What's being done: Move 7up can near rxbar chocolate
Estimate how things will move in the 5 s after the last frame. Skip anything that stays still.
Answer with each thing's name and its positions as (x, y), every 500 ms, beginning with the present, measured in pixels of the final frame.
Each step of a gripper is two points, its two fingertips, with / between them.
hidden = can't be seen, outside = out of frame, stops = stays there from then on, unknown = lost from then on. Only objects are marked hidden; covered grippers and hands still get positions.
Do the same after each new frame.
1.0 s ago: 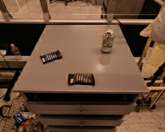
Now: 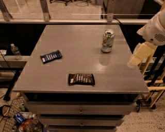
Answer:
7up can: (108, 41) (108, 41) (108, 41) (108, 41) (108, 41) (107, 41) (105, 41) (102, 42) (100, 40) (98, 43) (95, 52)
robot gripper: (130, 66)/(137, 32) (122, 63)/(135, 34) (117, 60)/(133, 34) (111, 57)/(125, 35) (105, 54)/(117, 35) (100, 52)/(110, 35) (96, 50)/(104, 35) (97, 47)/(100, 38) (96, 45)/(99, 38) (95, 49)/(97, 40) (93, 59)/(95, 49)

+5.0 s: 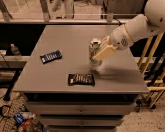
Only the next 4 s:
7up can: (95, 52) (92, 58) (89, 60) (87, 59) (85, 60) stops
robot gripper: (93, 59)/(95, 49) (90, 65)/(92, 54) (88, 67)/(90, 56) (86, 66)/(88, 56) (84, 67)/(86, 56) (84, 67)/(86, 56) (83, 67)/(85, 56) (86, 71)/(84, 52) (88, 75)/(83, 48)

